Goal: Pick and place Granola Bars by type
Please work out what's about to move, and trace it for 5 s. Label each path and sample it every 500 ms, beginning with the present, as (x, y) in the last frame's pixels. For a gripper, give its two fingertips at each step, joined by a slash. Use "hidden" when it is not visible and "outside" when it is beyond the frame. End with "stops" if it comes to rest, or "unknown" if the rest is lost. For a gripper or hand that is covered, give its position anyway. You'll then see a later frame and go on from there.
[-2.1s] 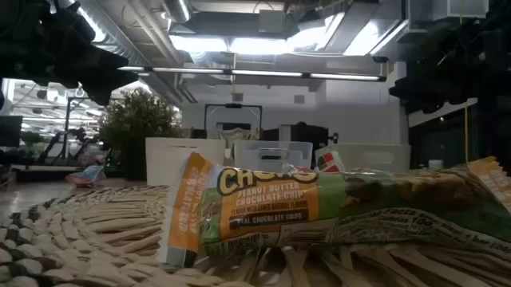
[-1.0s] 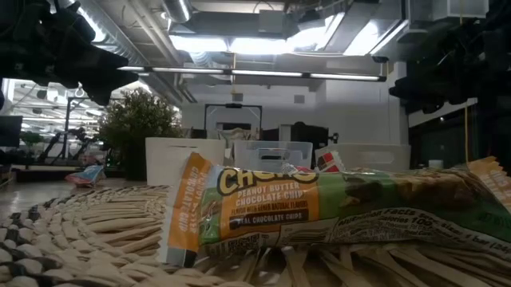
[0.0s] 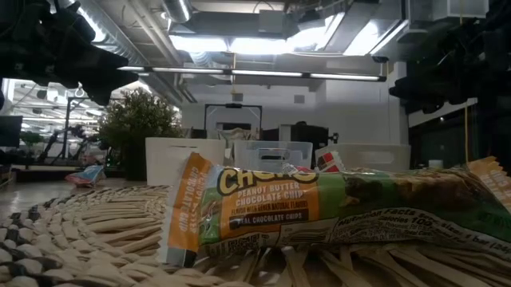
white plastic bin: (185, 163) (185, 163) (185, 163) (185, 163) (185, 163) (185, 163) (185, 163) (185, 163) (189, 163) (195, 163) (200, 163)
robot's left gripper: (140, 81)/(130, 68) (140, 81)/(130, 68) (144, 85)/(138, 74) (145, 44)/(144, 31) outside (123, 43)/(133, 38) (81, 139)/(109, 136) (72, 178)/(102, 177) (79, 184)/(93, 184) (139, 130)/(141, 130) outside
robot's right gripper: (391, 92)/(386, 99) (392, 94)/(386, 99) (390, 95)/(385, 100) (389, 60)/(384, 69) (388, 50)/(384, 60) (387, 53)/(384, 63) (386, 60)/(383, 69) stops

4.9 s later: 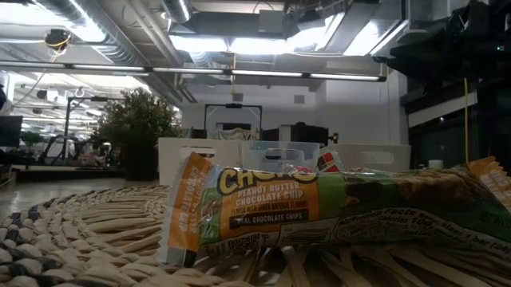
robot's left gripper: (156, 6)/(157, 5) outside (217, 20)/(217, 20) (211, 118)/(212, 118) (206, 123)/(212, 121) (217, 66)/(226, 55) outside outside outside outside outside
robot's right gripper: (386, 60)/(383, 69) (386, 60)/(383, 69) (386, 61)/(383, 70) (385, 73)/(382, 82) stops

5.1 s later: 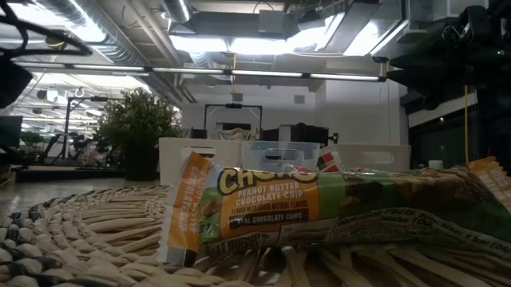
grey wrapped granola bar: hidden (44, 70) hidden hidden hidden (271, 43) (285, 98) hidden hidden hidden hidden
robot's left gripper: outside outside outside outside outside (275, 56)/(275, 55) (279, 110)/(280, 109) (271, 113)/(280, 107) (233, 6)/outside outside (212, 8)/outside
robot's right gripper: (386, 70)/(383, 81) (386, 71)/(383, 82) (386, 71)/(383, 82) (386, 74)/(383, 84) (386, 74)/(383, 84) (386, 76)/(383, 87) (386, 81)/(383, 91) stops

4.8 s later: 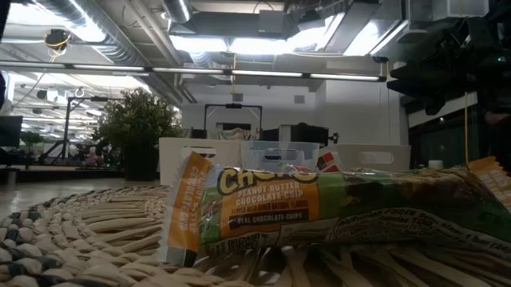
robot's left gripper: outside (213, 71)/(195, 59) (198, 151)/(171, 145) (218, 163)/(180, 165) (212, 185)/(184, 188) (208, 134)/(205, 134) outside outside outside outside outside
robot's right gripper: (386, 82)/(383, 92) (386, 82)/(383, 92) (386, 83)/(383, 92) (387, 87)/(384, 96) (387, 91)/(384, 100) (387, 91)/(384, 100) (386, 83)/(383, 93) (390, 7)/(386, 18) outside outside outside

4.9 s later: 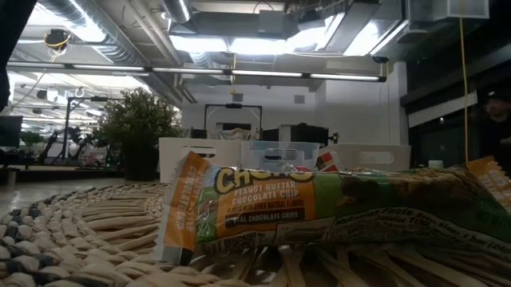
green and orange granola bar: hidden hidden hidden hidden (369, 14) (367, 41) hidden hidden hidden hidden hidden
robot's right gripper: outside outside outside outside (357, 13)/(357, 14) (358, 44)/(359, 44) (343, 86)/(343, 86) (345, 122)/(347, 123) (348, 109)/(356, 115) (413, 90)/(424, 98) (456, 125)/(471, 130)

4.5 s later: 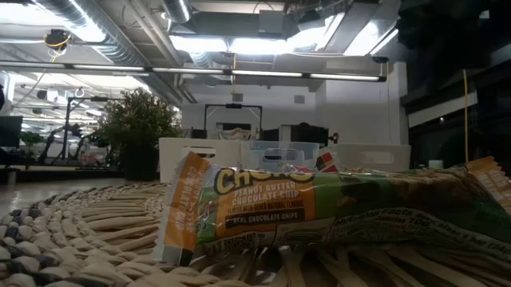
robot's right gripper: (413, 90)/(424, 98) (456, 125)/(471, 130) (474, 169)/outside (469, 178)/outside (465, 185)/(507, 198) (458, 205)/(496, 216) (465, 198)/(471, 199) (412, 69)/(415, 72) outside outside outside

